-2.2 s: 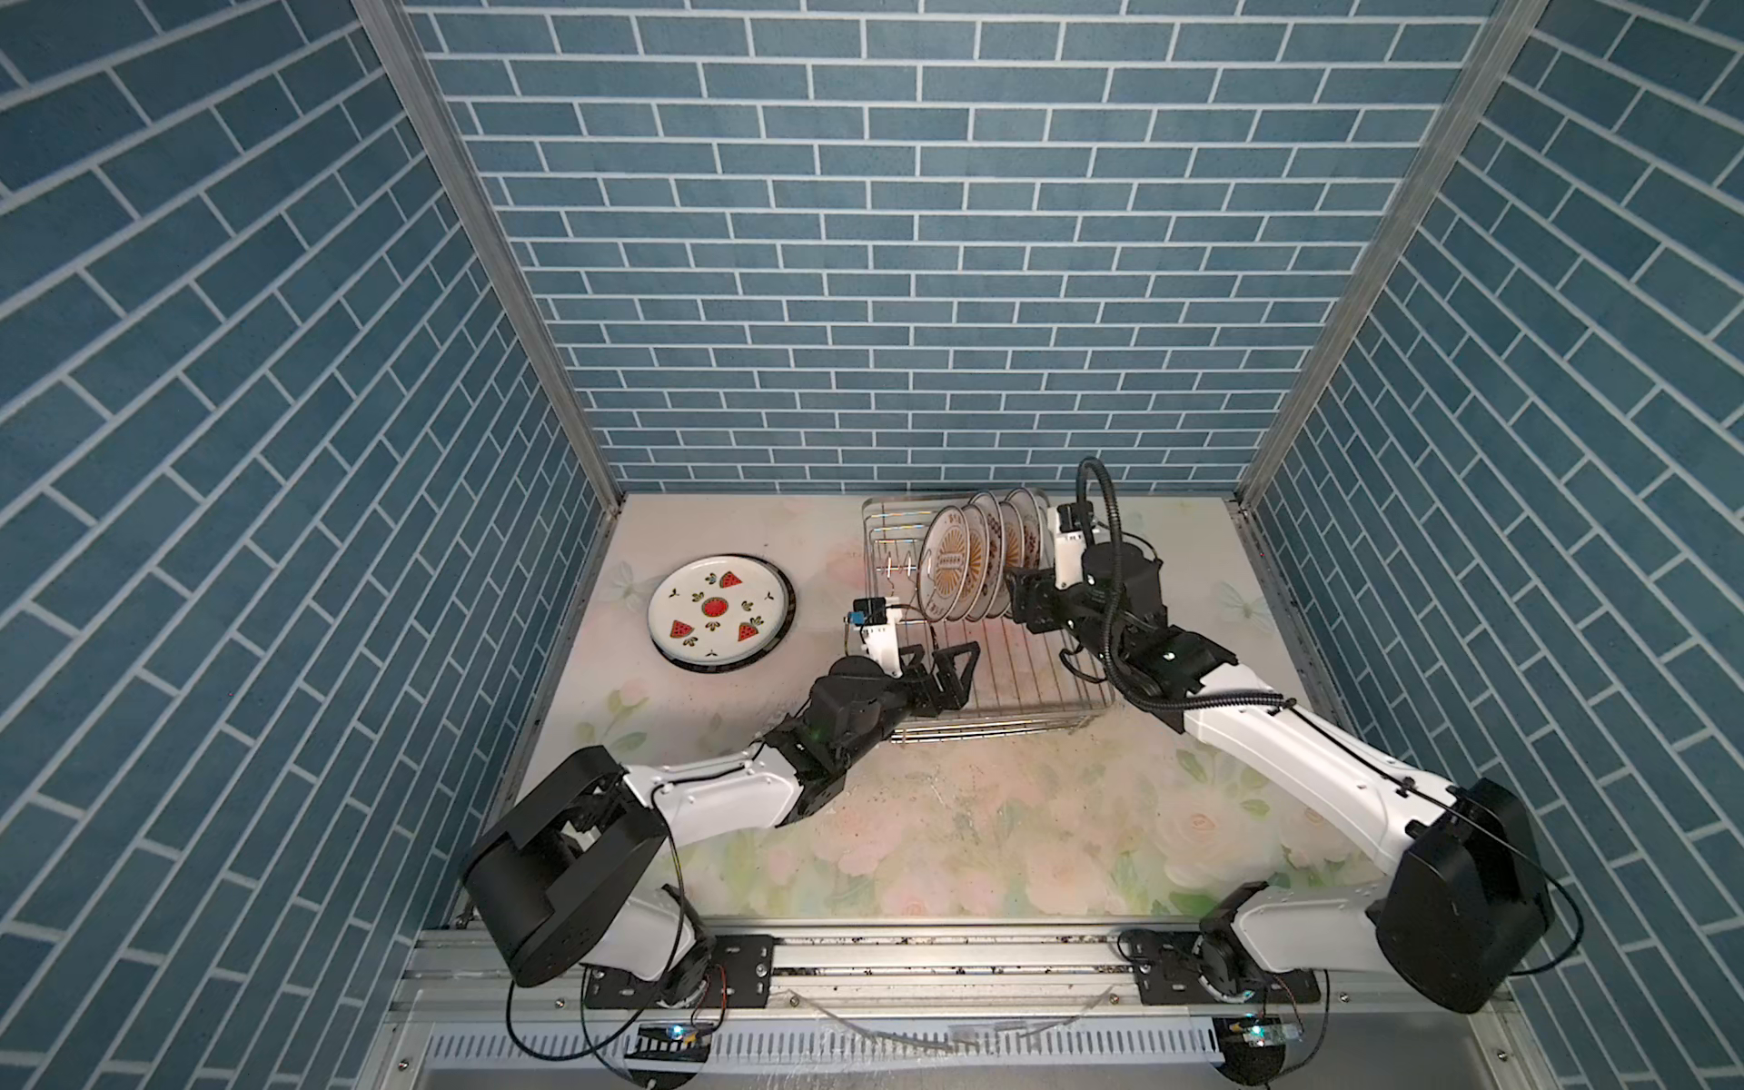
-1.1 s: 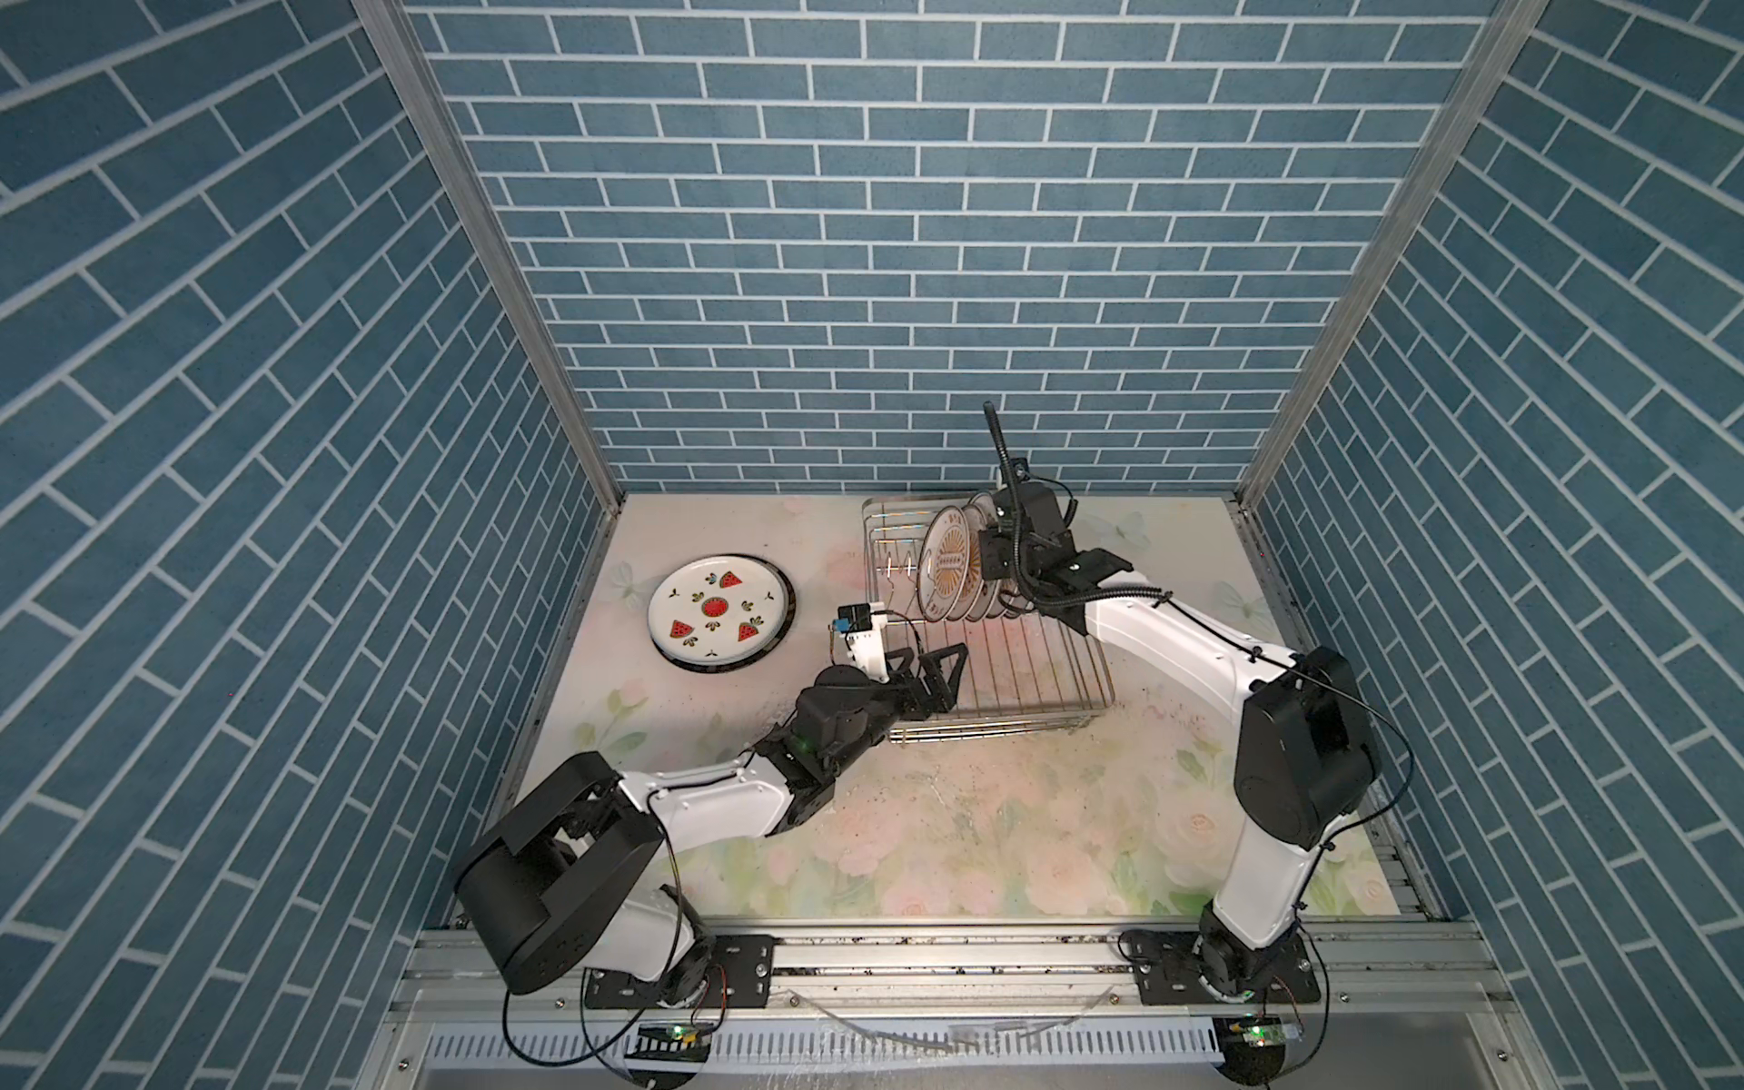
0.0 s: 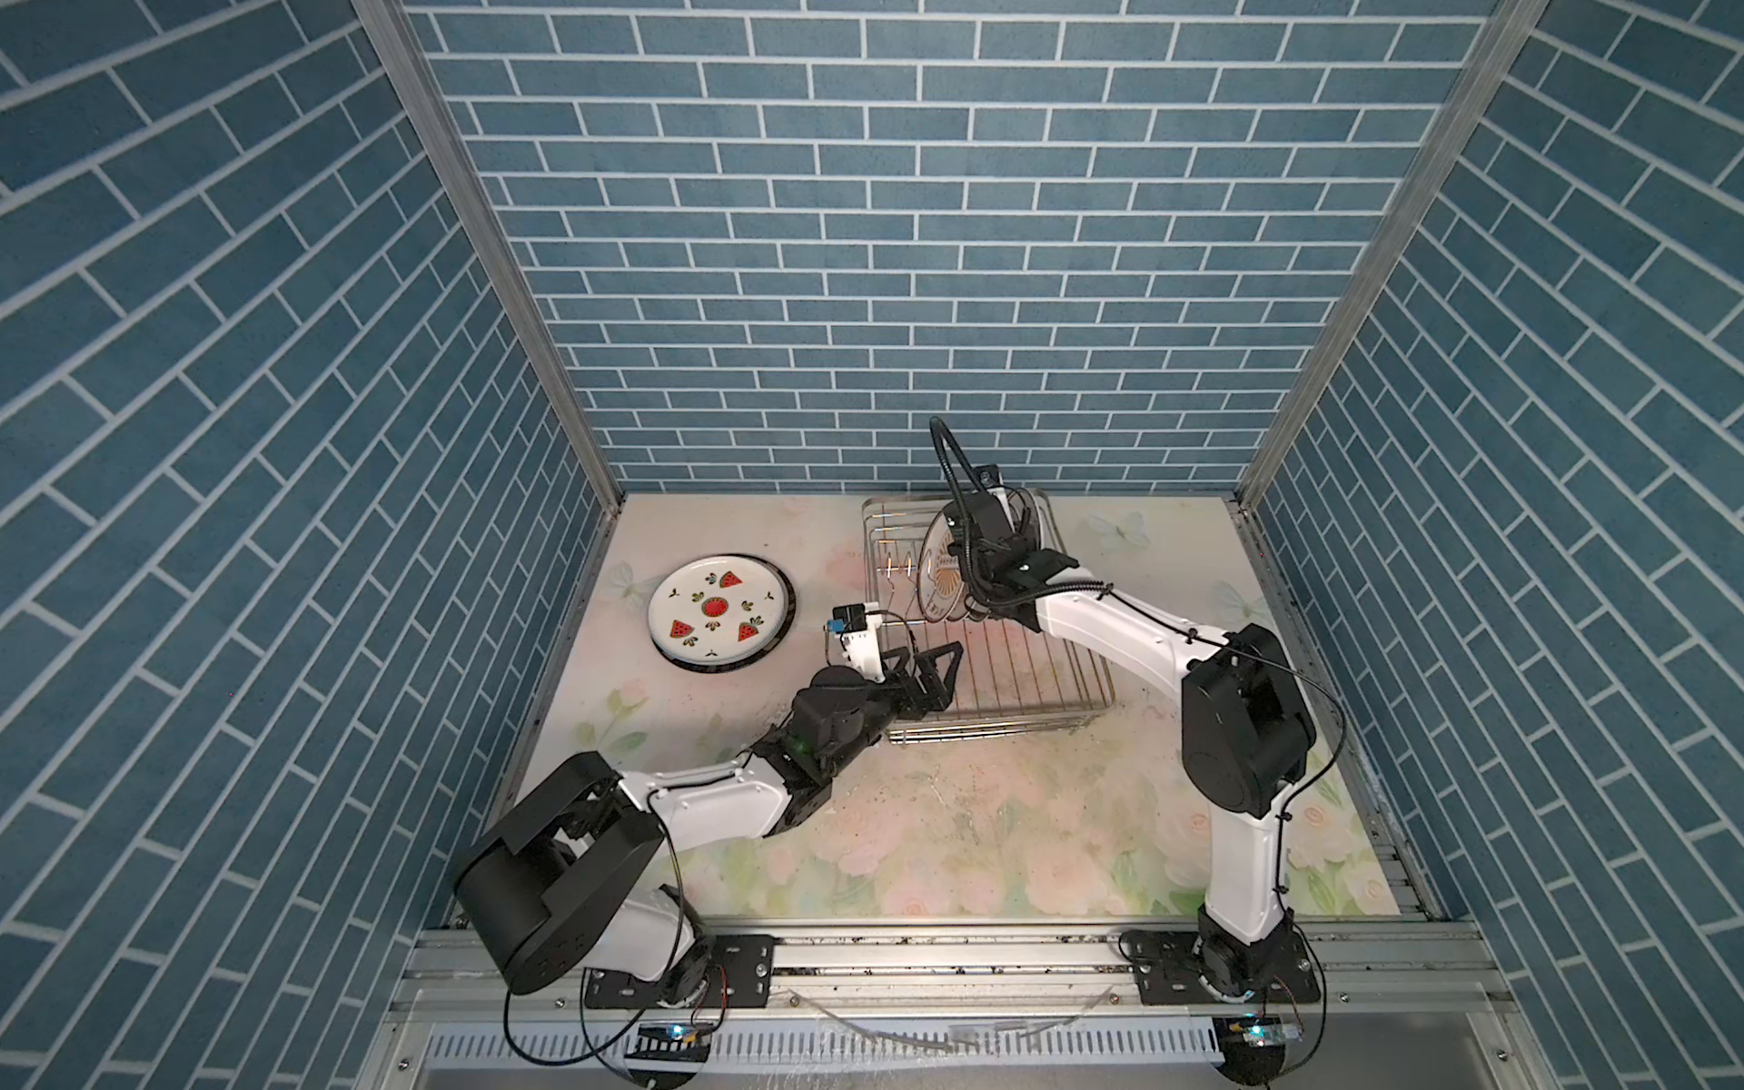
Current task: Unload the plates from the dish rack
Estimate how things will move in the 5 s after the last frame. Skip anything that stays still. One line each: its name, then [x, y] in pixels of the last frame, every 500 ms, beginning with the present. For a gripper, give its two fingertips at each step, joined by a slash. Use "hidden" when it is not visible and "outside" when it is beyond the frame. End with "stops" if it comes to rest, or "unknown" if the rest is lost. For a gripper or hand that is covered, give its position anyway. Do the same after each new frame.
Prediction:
white plate with red characters: hidden hidden hidden [992, 537] [1000, 534] [1014, 529] [1036, 575] [1019, 643] [1000, 649] [981, 654] [962, 659]
robot's left gripper: [909, 650]/[959, 647] [900, 649]/[950, 642] [879, 637]/[928, 619] [875, 626]/[921, 606] [874, 627]/[918, 606] [863, 656]/[909, 633] [845, 659]/[893, 637] [866, 652]/[913, 656] [895, 667]/[926, 678] [899, 671]/[911, 674] [905, 677]/[910, 677]
robot's right gripper: [995, 532]/[1001, 531] [994, 533]/[999, 532] [999, 532]/[1004, 530] [1004, 519]/[1010, 517] [1013, 513]/[1020, 512] [1049, 528]/[1056, 527] [1084, 563]/[1092, 562] [1081, 628]/[1086, 627] [1052, 643]/[1055, 643] [1025, 640]/[1027, 640] [1019, 642]/[1022, 642]

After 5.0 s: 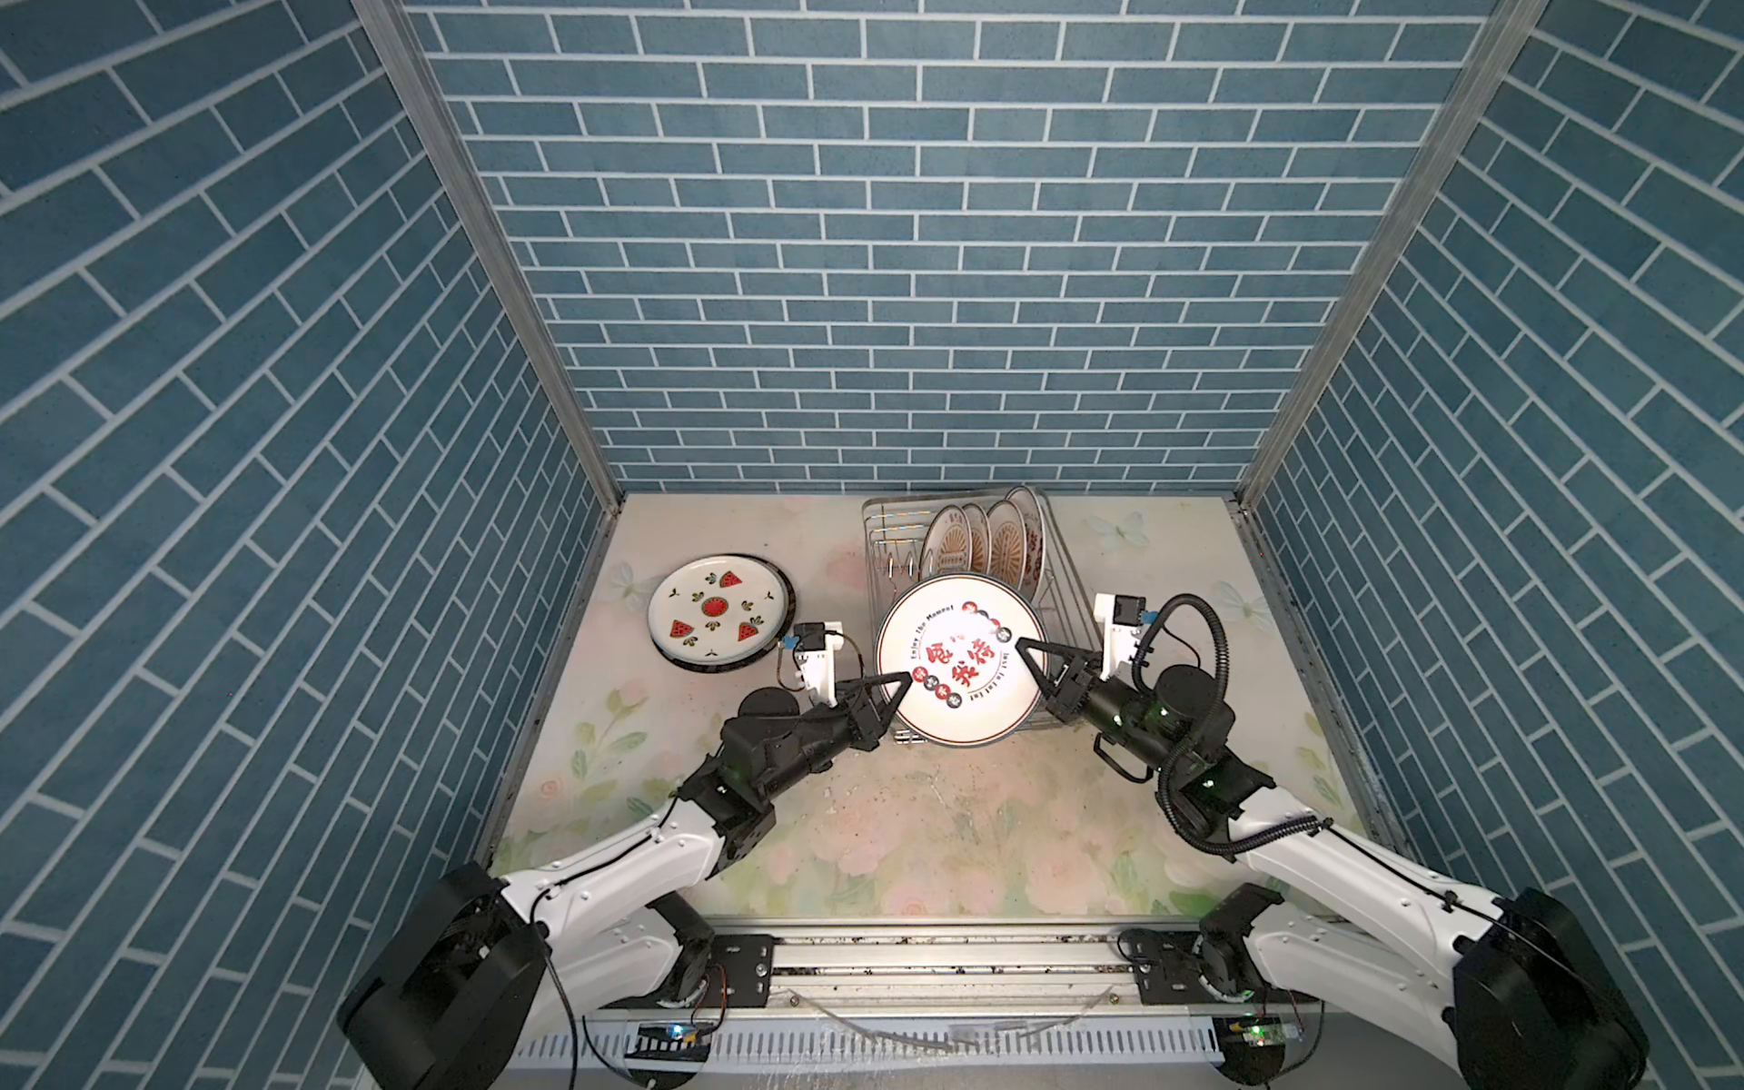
white plate with red characters: [962, 659] [954, 663] [944, 669] [918, 664] [880, 663] [853, 666] [833, 675] [817, 688] [801, 701] [803, 714] [804, 718]
robot's left gripper: [905, 677]/[910, 677] [902, 677]/[905, 677] [892, 692]/[894, 691] [868, 689]/[871, 688] [831, 695]/[833, 694] [814, 708]/[816, 706] [779, 718]/[781, 715] [759, 729]/[761, 726] [760, 747]/[762, 743] [770, 756]/[772, 753] [768, 760]/[771, 756]
robot's right gripper: [1019, 642]/[1022, 642] [1010, 642]/[1013, 641] [989, 654]/[1011, 649] [986, 653]/[1021, 649] [1008, 640]/[1055, 639] [916, 667]/[966, 637] [884, 687]/[931, 650] [836, 700]/[884, 654] [820, 711]/[867, 664] stops

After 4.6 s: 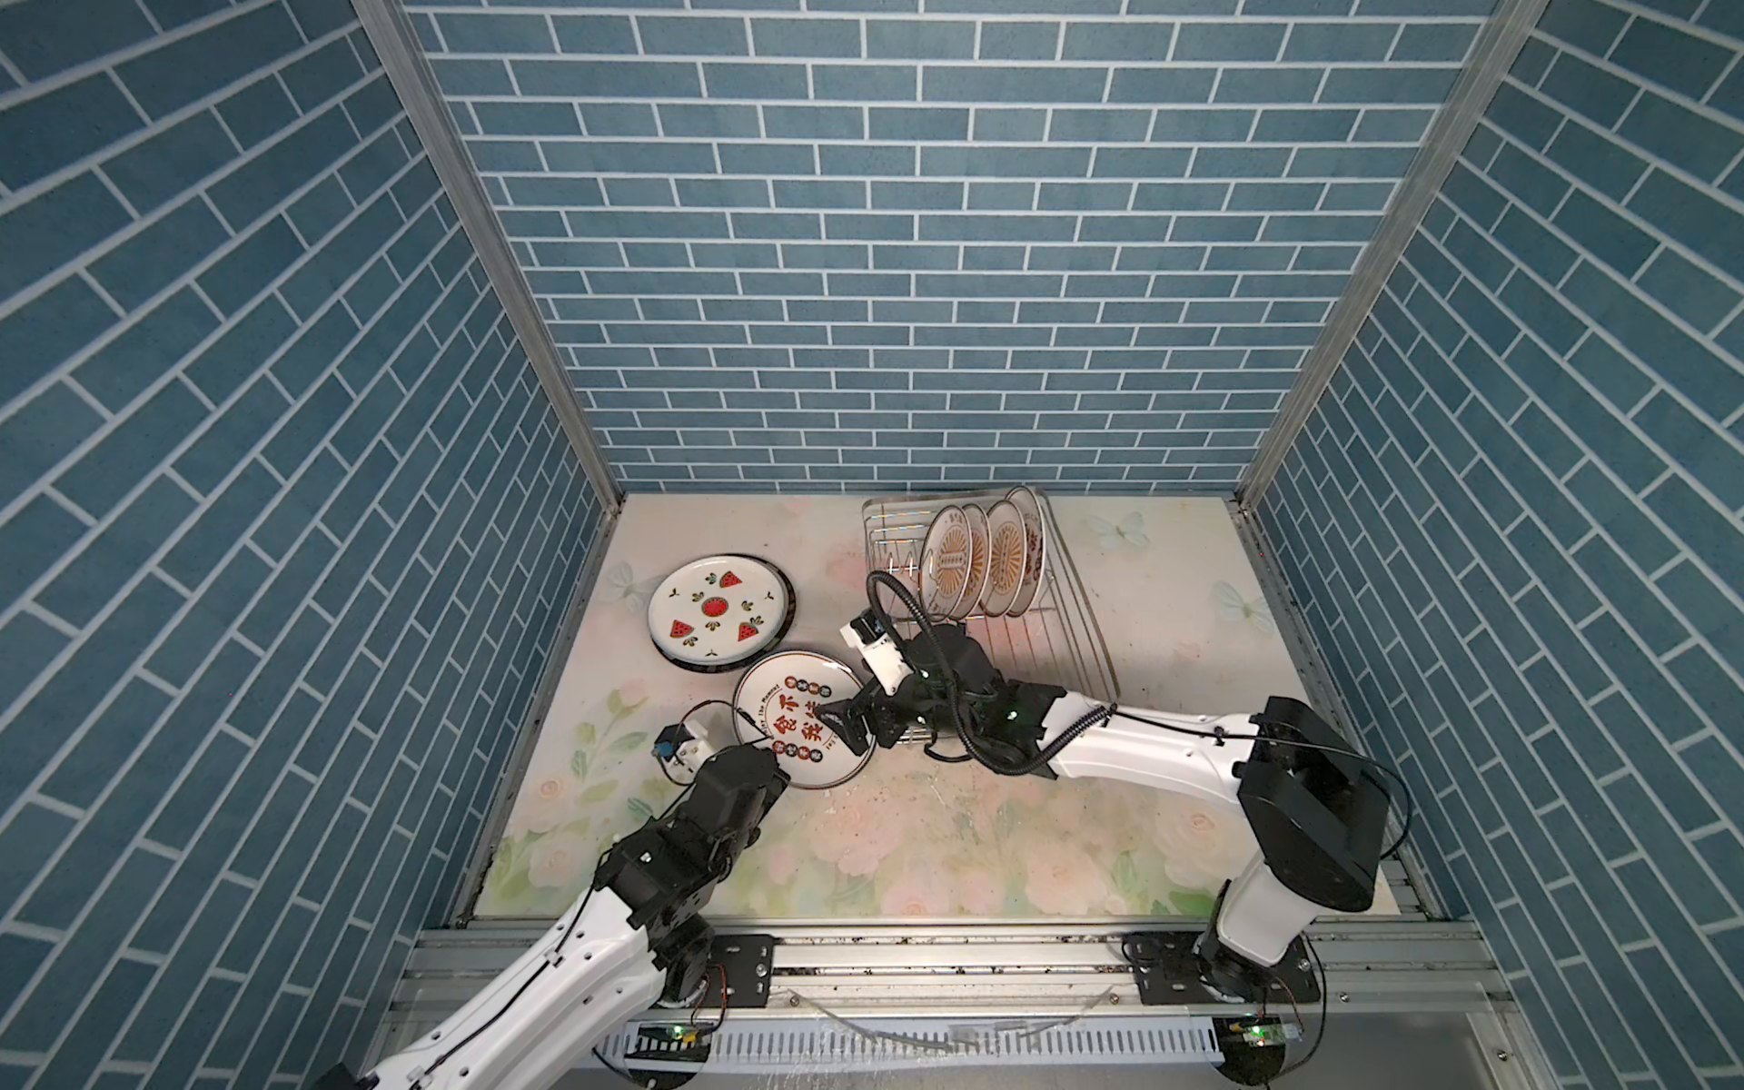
robot's left gripper: [770, 757]/[773, 753] [769, 762]/[772, 758] [773, 758]/[780, 745] [772, 764]/[782, 743] [768, 770]/[780, 744] [768, 769]/[782, 737] [751, 770]/[774, 721] [733, 768]/[762, 709] [760, 732]/[799, 690] [874, 668]/[926, 673] [938, 629]/[990, 640]
robot's right gripper: [815, 714]/[861, 667] [815, 714]/[860, 668] [814, 715]/[860, 668] [814, 719]/[857, 672] [814, 719]/[856, 672] [819, 727]/[862, 679] [823, 726]/[865, 677] [836, 723]/[880, 671] [898, 686]/[953, 643] [991, 572]/[1057, 557] [1024, 529]/[1070, 526]

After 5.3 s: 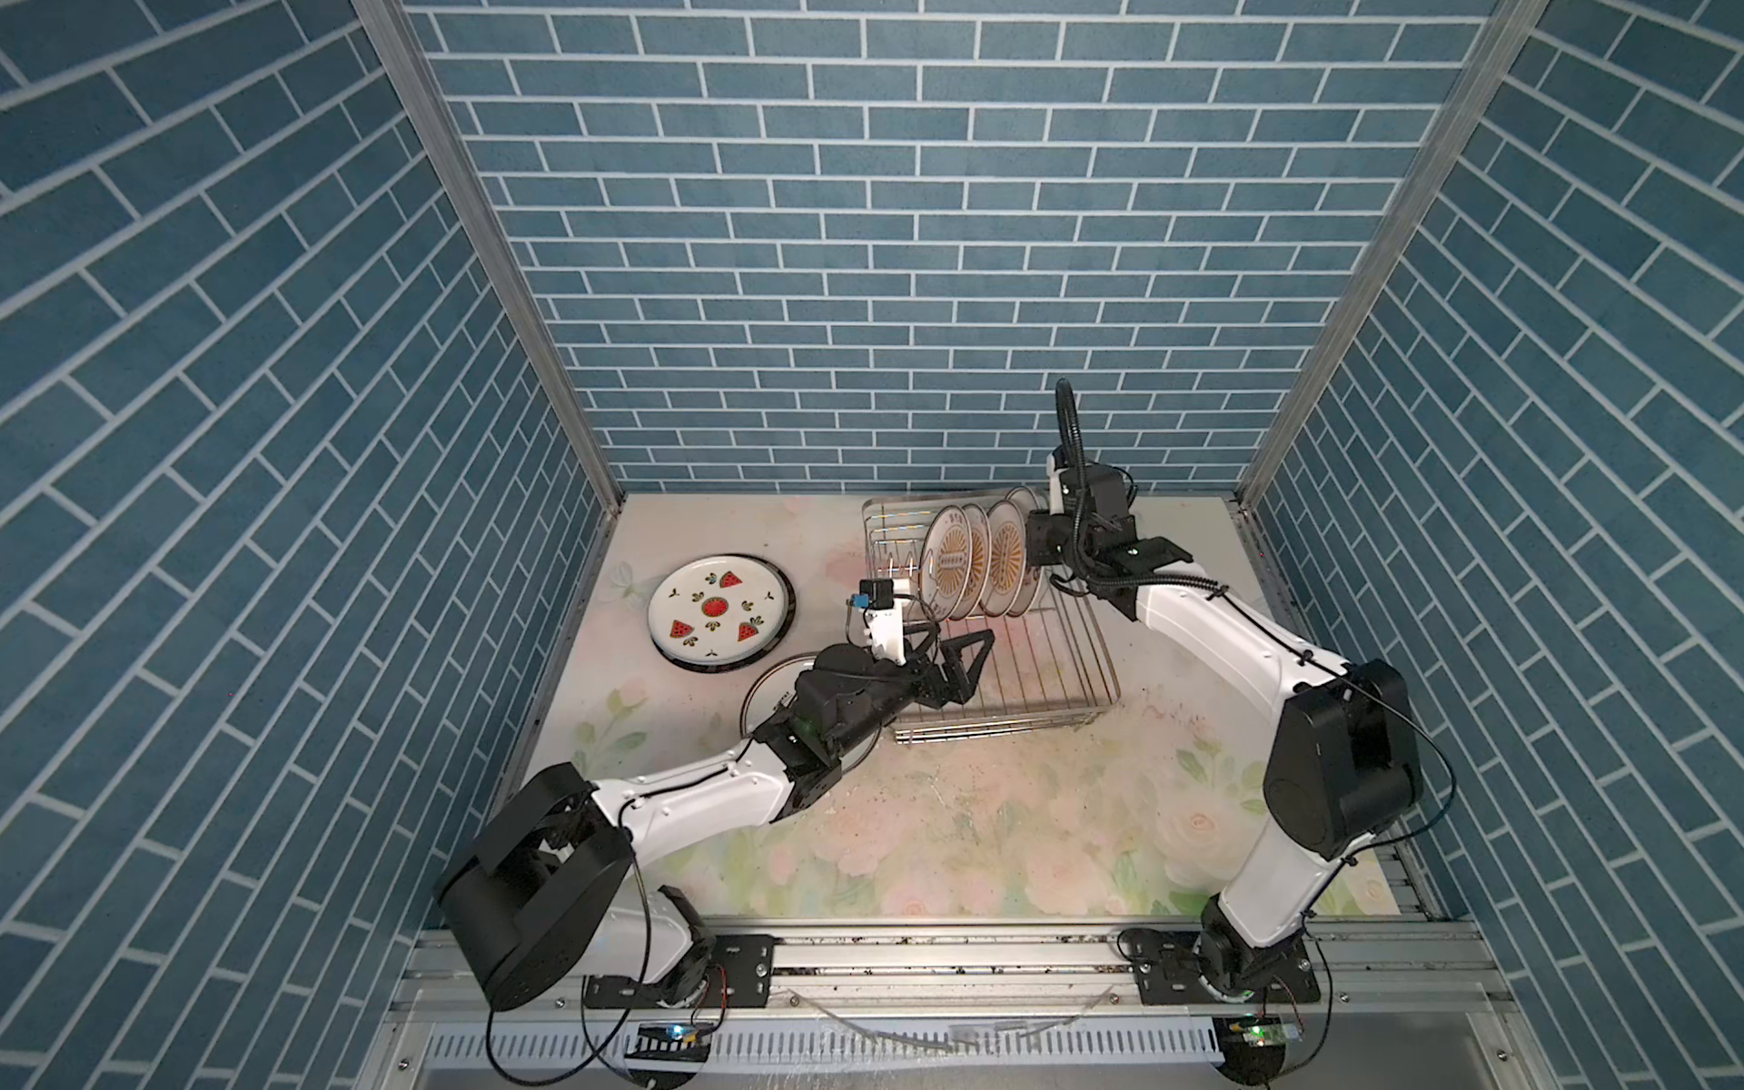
white plate with red characters: [1027, 548] [1027, 548] [1025, 548] hidden hidden hidden hidden hidden [1074, 537] [1060, 582] [1030, 624]
robot's left gripper: [941, 626]/[992, 635] [941, 638]/[991, 645] [934, 643]/[985, 650] [928, 644]/[979, 650] [928, 645]/[979, 650] [923, 644]/[974, 650] [919, 648]/[971, 653] [920, 647]/[971, 653] [920, 652]/[970, 659] [910, 652]/[956, 666] [921, 659]/[960, 677]
robot's right gripper: [1028, 523]/[1055, 521] [1031, 513]/[1046, 512] [1034, 511]/[1040, 510] [1040, 517]/[1046, 516] [1046, 520]/[1052, 519] [1039, 513]/[1045, 512] [1043, 499]/[1049, 497] [1063, 490]/[1069, 489] [1105, 508]/[1113, 508] [1132, 552]/[1140, 552] [1075, 596]/[1079, 595]

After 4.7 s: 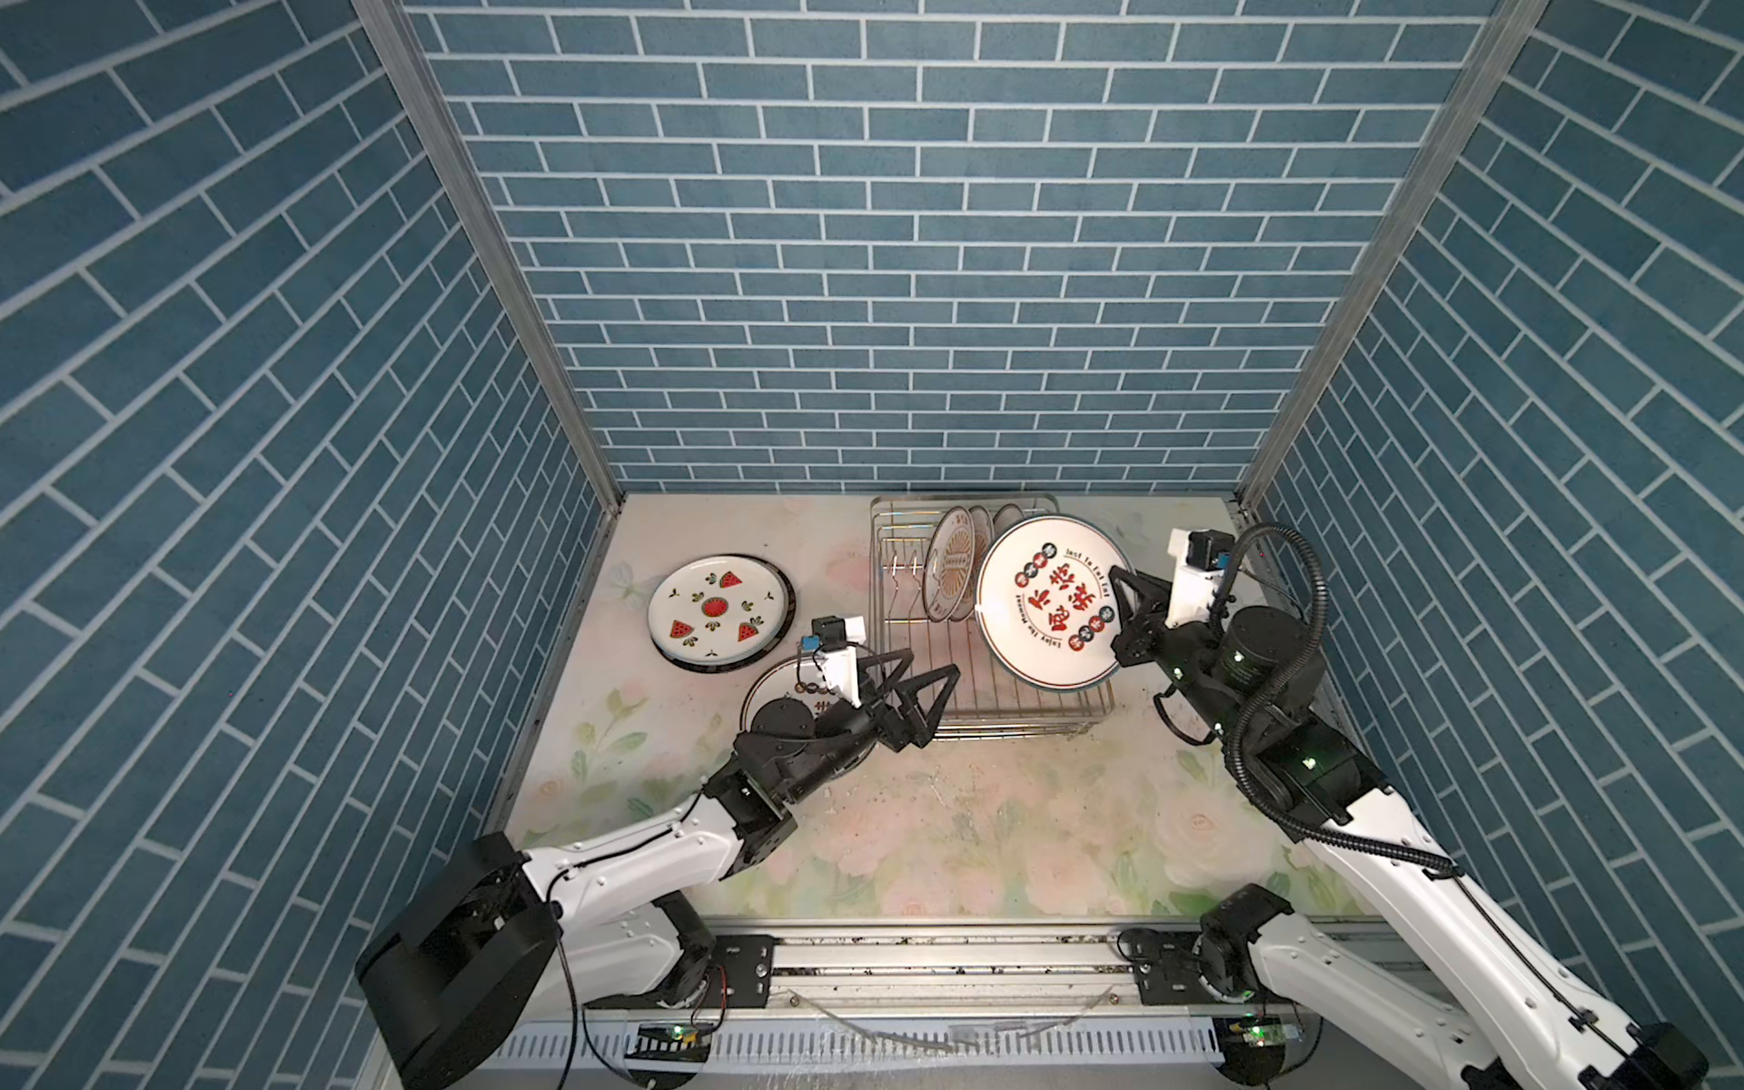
white plate with red characters: [1055, 599] [1018, 636] [1012, 646] [1011, 644] [1008, 646] [936, 642] [846, 641] [799, 663] [789, 684] [794, 699] [799, 707]
robot's left gripper: [913, 653]/[957, 671] [932, 664]/[957, 677] [958, 674]/[961, 675] [958, 668]/[961, 669] [954, 673]/[957, 673] [898, 674]/[901, 674] [810, 686]/[812, 684] [769, 714]/[772, 712] [762, 735]/[765, 732] [767, 747]/[770, 743] [777, 752]/[779, 748]
robot's right gripper: [1112, 570]/[1118, 569] [1070, 602]/[1073, 601] [1068, 608]/[1072, 606] [1061, 608]/[1070, 603] [1038, 626]/[1074, 604] [1032, 624]/[1070, 614] [975, 641]/[1021, 632] [934, 647]/[980, 631] [895, 660]/[941, 633] [872, 699]/[912, 656] [869, 699]/[907, 659]

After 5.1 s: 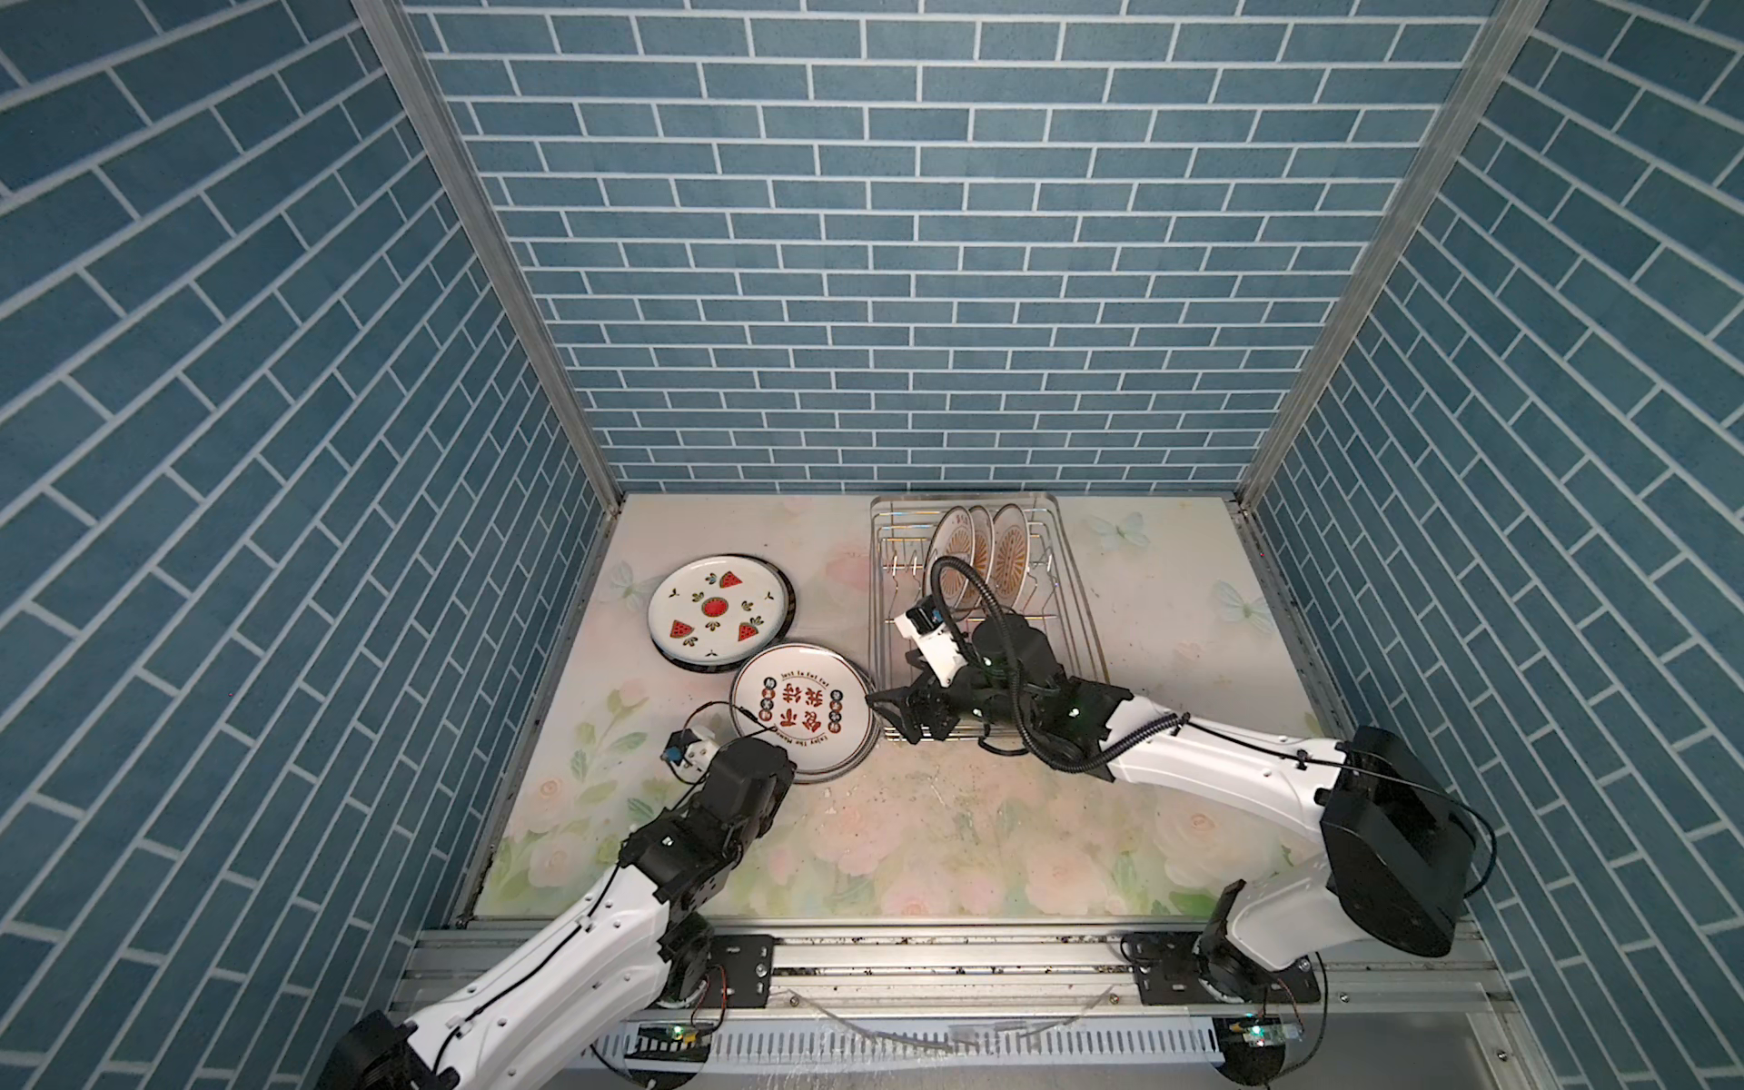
robot's left gripper: [781, 753]/[783, 750] [786, 757]/[788, 753] [790, 762]/[797, 746] [784, 765]/[794, 737] [767, 761]/[778, 729] [752, 764]/[762, 732] [743, 766]/[757, 734] [738, 775]/[755, 741] [717, 779]/[752, 718] [757, 720]/[804, 690] [804, 674]/[850, 665]
robot's right gripper: [867, 700]/[905, 660] [860, 706]/[896, 664] [860, 707]/[896, 665] [859, 709]/[895, 666] [860, 706]/[897, 664] [862, 704]/[899, 662] [862, 703]/[899, 661] [862, 703]/[899, 662] [857, 713]/[895, 664] [878, 672]/[932, 632] [940, 600]/[1011, 579]

